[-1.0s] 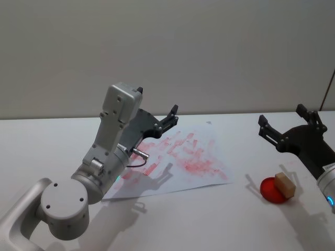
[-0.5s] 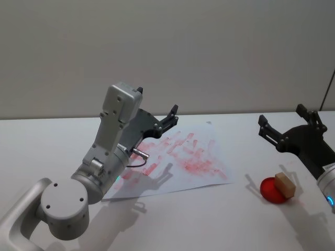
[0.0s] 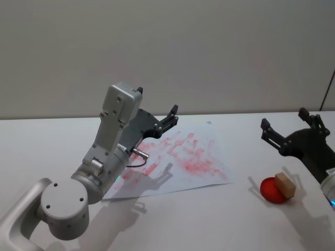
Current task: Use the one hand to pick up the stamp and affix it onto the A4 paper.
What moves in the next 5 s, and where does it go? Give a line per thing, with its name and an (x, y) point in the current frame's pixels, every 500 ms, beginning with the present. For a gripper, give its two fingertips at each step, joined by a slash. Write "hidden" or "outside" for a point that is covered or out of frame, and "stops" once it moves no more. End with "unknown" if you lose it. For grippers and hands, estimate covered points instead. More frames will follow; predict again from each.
wooden block stamp: (285, 186) (285, 186) (285, 186) (285, 186) (285, 186) (282, 181) (277, 168) (256, 149) (226, 139) (205, 155) (196, 155)
robot's right gripper: (264, 124)/(299, 113) (278, 153)/(313, 143) (288, 181)/(323, 172) (279, 189)/(312, 179) (275, 190)/(299, 181) (281, 188)/(290, 184) (279, 178)/(286, 175) (258, 150)/(265, 146) (225, 143)/(231, 139) (204, 156)/(209, 152) (196, 159)/(200, 156)

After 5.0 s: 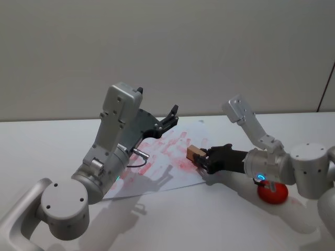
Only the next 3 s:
wooden block stamp: (196, 155) (206, 137) (215, 119) (249, 125) (268, 154) (276, 171) (279, 182)
robot's right gripper: (196, 159)/(200, 156) (192, 145)/(197, 141) (209, 119)/(214, 115) (248, 129)/(254, 125) (268, 157)/(275, 154) (276, 178)/(283, 175) (273, 184)/(286, 178)

